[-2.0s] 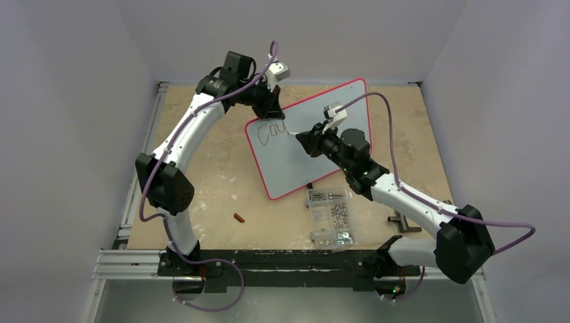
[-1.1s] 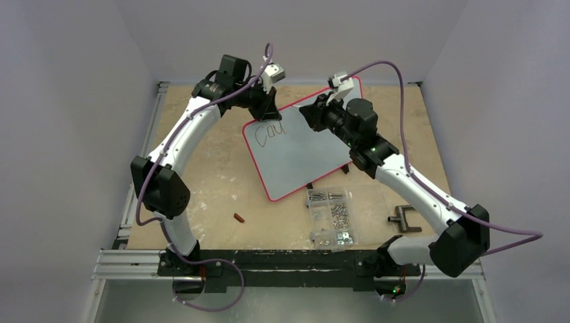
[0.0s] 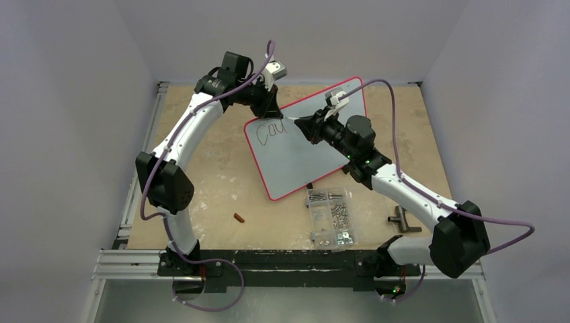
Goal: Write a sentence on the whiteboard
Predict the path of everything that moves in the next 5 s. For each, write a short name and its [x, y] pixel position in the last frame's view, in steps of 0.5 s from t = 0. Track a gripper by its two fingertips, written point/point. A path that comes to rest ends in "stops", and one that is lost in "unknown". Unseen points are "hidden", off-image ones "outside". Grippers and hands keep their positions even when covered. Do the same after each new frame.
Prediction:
white marker pen: [297, 120] [298, 126] [300, 132] [299, 131] [296, 123] [297, 119] [307, 116] [310, 117] [307, 119] [304, 122] [305, 126]
robot's right gripper: [297, 119]/[299, 118] [296, 119]/[298, 118] [300, 130]/[302, 129] [300, 130]/[302, 129] [297, 121]/[299, 120] [298, 117]/[300, 116] [306, 113]/[309, 112] [311, 116]/[314, 116] [308, 118]/[310, 117] [304, 119]/[307, 118] [306, 126]/[308, 125]

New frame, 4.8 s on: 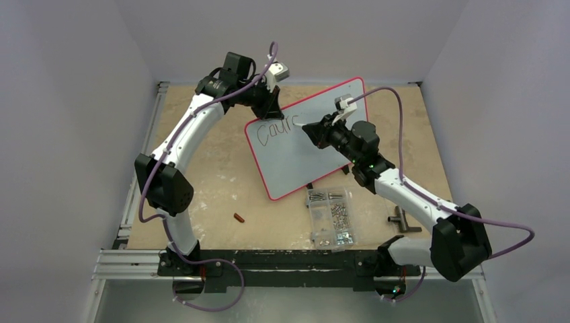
white marker pen: [304, 127] [307, 126] [307, 119] [306, 118] [311, 125] [317, 122] [315, 119] [313, 116] [311, 114] [313, 118] [316, 115]
robot's right gripper: [305, 125]/[307, 125] [308, 124]/[310, 123] [308, 118]/[310, 117] [308, 117]/[310, 116] [311, 123]/[313, 123] [317, 121]/[320, 121] [317, 113]/[319, 113] [313, 109]/[315, 109] [311, 112]/[314, 112] [313, 119]/[315, 119] [316, 114]/[319, 113]

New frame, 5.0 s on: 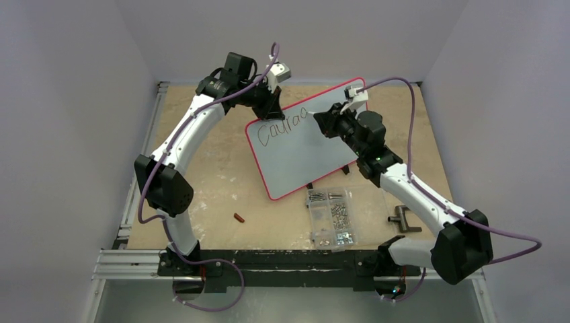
white marker pen: [316, 115] [315, 114] [317, 122] [317, 126] [314, 127] [318, 117] [323, 114] [321, 117] [324, 114] stops
robot's right gripper: [316, 114]/[319, 113] [316, 111]/[318, 110] [318, 122]/[320, 122] [317, 125]/[319, 125] [315, 125]/[317, 125] [319, 117]/[321, 116] [324, 113]/[326, 113] [322, 115]/[324, 115] [325, 113]/[327, 113] [324, 109]/[326, 109] [320, 111]/[322, 110]

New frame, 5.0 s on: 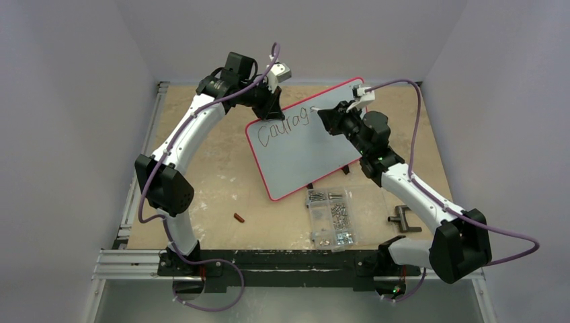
white marker pen: [320, 112] [322, 118] [329, 118] [336, 116] [337, 120] [336, 123] [334, 114] [331, 108] [328, 106] [332, 103] [335, 100]
robot's right gripper: [320, 111]/[322, 110] [320, 117]/[323, 116] [330, 118]/[333, 118] [342, 108]/[345, 108] [337, 120]/[339, 120] [337, 122]/[339, 122] [336, 117]/[338, 117] [331, 107]/[334, 107] [328, 106]/[331, 106] [334, 102]/[337, 101] [335, 100]/[338, 99]

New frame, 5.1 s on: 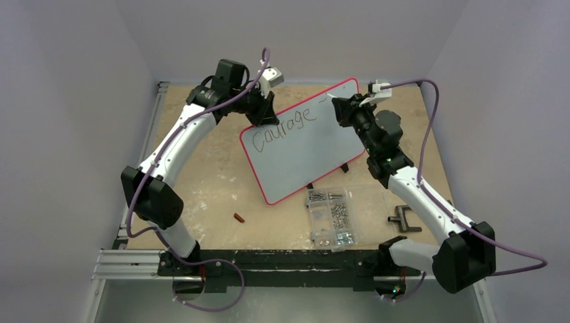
white marker pen: [335, 99] [330, 101] [330, 100] [332, 111] [335, 114] [338, 111] [340, 105] stops
robot's right gripper: [335, 98]/[338, 98] [331, 100]/[333, 100] [331, 100]/[334, 99] [332, 111]/[334, 111] [335, 114]/[337, 114] [338, 111]/[340, 111] [341, 104]/[344, 104] [339, 102]/[342, 102] [338, 102]/[341, 103] [339, 110]/[341, 110] [340, 109]/[343, 109]

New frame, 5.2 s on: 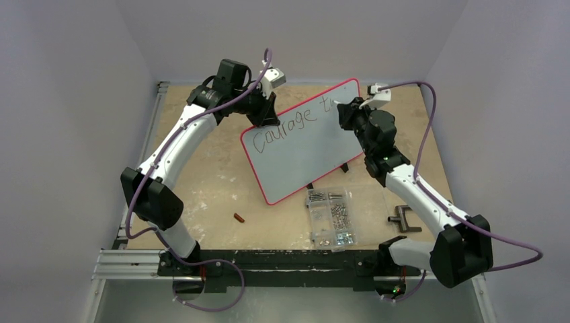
white marker pen: [340, 104] [338, 103] [337, 103] [339, 111] [324, 134] [304, 154] [291, 160] [286, 161] stops
robot's right gripper: [340, 104]/[343, 104] [339, 103]/[341, 103] [337, 102]/[339, 102] [344, 107]/[346, 107] [324, 133]/[326, 133] [302, 154]/[304, 152] [290, 159]/[292, 157] [286, 160]/[287, 158] [282, 159]/[283, 158] [280, 161]/[282, 159] [288, 160]/[289, 159]

